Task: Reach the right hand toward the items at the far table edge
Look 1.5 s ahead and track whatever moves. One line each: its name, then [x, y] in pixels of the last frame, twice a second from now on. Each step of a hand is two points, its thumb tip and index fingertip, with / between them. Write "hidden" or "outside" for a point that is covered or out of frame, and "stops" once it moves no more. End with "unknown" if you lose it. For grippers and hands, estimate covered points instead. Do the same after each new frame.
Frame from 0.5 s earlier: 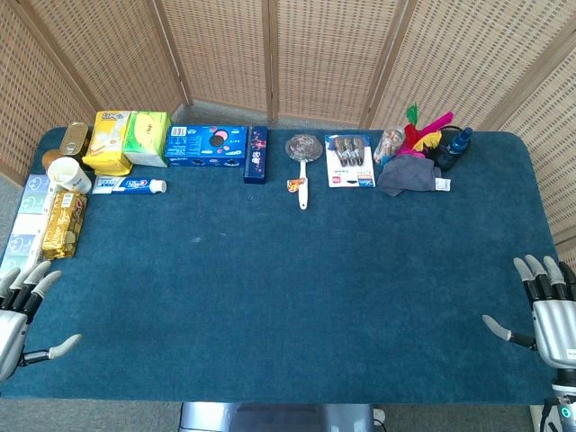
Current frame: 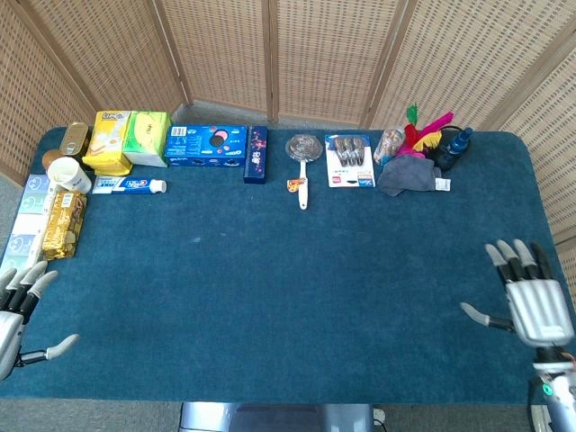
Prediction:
right robot hand: [463, 305]/[487, 246] [382, 274]/[405, 249] [357, 272]/[372, 252] [332, 277]/[338, 258]

